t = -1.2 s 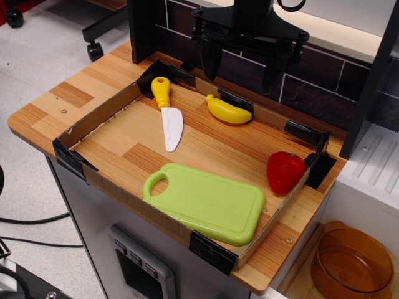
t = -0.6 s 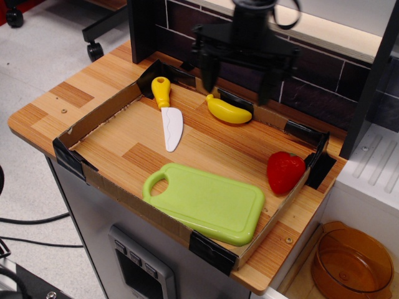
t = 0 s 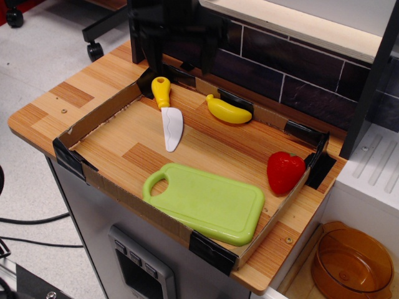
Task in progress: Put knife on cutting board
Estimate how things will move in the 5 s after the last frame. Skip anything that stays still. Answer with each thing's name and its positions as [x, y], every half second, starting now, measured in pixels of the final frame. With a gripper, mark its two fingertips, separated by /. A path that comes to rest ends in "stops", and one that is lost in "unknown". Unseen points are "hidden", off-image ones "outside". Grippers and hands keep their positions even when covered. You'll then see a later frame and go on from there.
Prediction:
toy knife with yellow handle: [168, 115] [168, 115] [168, 115] [168, 115] [168, 115] [165, 115] [160, 104] [168, 90] [202, 131] [204, 167] [199, 193]
black robot gripper: [156, 71]/[208, 73] [142, 80]/[190, 78] [145, 91]/[191, 86] [147, 94]/[191, 91] [148, 100]/[189, 99] [150, 101]/[184, 101] [146, 90]/[174, 88] [144, 79]/[173, 71] [168, 121]/[194, 109] [168, 160]/[192, 146] [165, 183]/[190, 170]

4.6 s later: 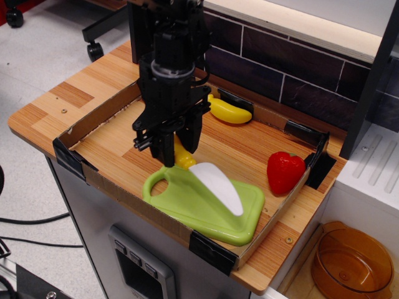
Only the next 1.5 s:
toy knife with yellow handle: [203, 174] [199, 194] [197, 197] [197, 197]
black robot gripper: [168, 166]/[191, 153] [165, 182]/[193, 169] [165, 182]/[209, 164] [168, 146]/[211, 131]

